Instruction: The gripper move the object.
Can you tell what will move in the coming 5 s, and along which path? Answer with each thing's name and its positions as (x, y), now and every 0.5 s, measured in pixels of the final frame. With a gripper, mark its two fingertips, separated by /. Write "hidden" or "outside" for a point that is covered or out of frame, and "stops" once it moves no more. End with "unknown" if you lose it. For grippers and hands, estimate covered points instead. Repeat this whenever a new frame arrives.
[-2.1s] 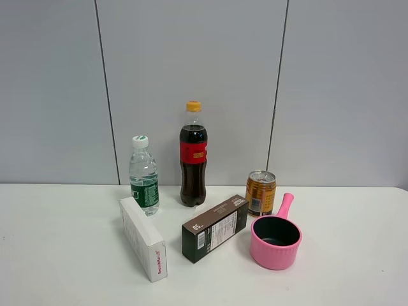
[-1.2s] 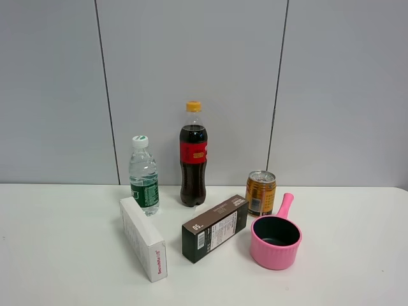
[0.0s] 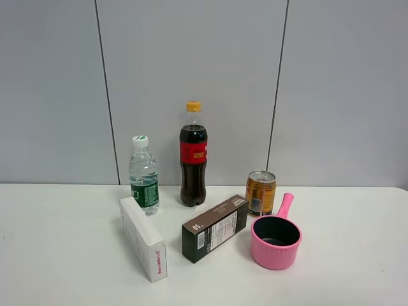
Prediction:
black robot gripper: outside (333, 38)/(337, 38) (284, 77)/(288, 77) (216, 136)/(221, 136) (224, 150)/(238, 149) (210, 147)/(258, 144) (207, 146)/(250, 146) (189, 146)/(233, 146) (178, 149)/(221, 149) (178, 149)/(219, 149) (168, 151)/(208, 150)

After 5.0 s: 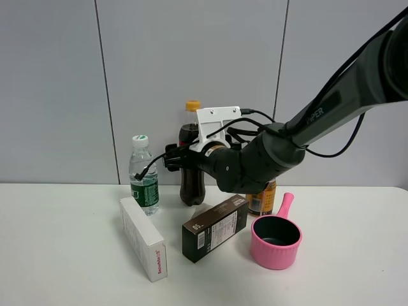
cola bottle with yellow cap: (193, 156) (193, 156) (193, 156) (190, 155) (186, 143) (178, 95) (177, 89) (184, 131) (193, 172) (209, 203) (216, 211)
black robot gripper: (168, 151)/(208, 150) (168, 152)/(207, 152) (176, 151)/(206, 151) (175, 148)/(204, 147) (170, 134)/(200, 131) (159, 84)/(195, 81) (155, 81)/(196, 77) (159, 128)/(206, 122) (167, 173)/(217, 167) (184, 210)/(234, 203) (191, 217)/(240, 213)

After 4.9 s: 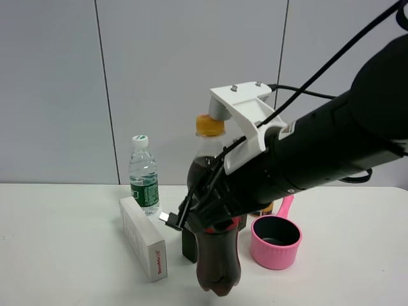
cola bottle with yellow cap: (215, 210) (218, 212) (220, 214) (220, 225) (219, 229) (217, 229) (211, 231) (211, 233) (213, 235) (215, 234) (216, 233)
black robot gripper: (191, 217)/(240, 213) (191, 216)/(241, 214) (192, 216)/(243, 215) (193, 227)/(243, 225) (192, 232)/(243, 230) (191, 233)/(241, 231) (186, 242)/(238, 238) (178, 237)/(242, 233) (173, 228)/(245, 226) (174, 225)/(245, 223) (177, 221)/(247, 220)

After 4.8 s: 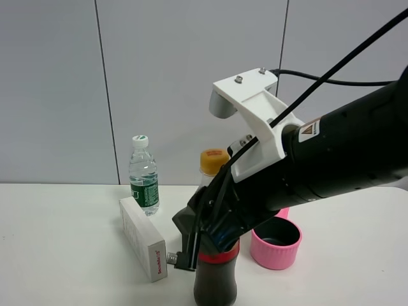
black robot gripper: (175, 223)/(245, 222) (181, 217)/(250, 216) (188, 205)/(257, 203) (244, 170)/(315, 169) (293, 145)/(363, 145) outside outside outside outside outside outside

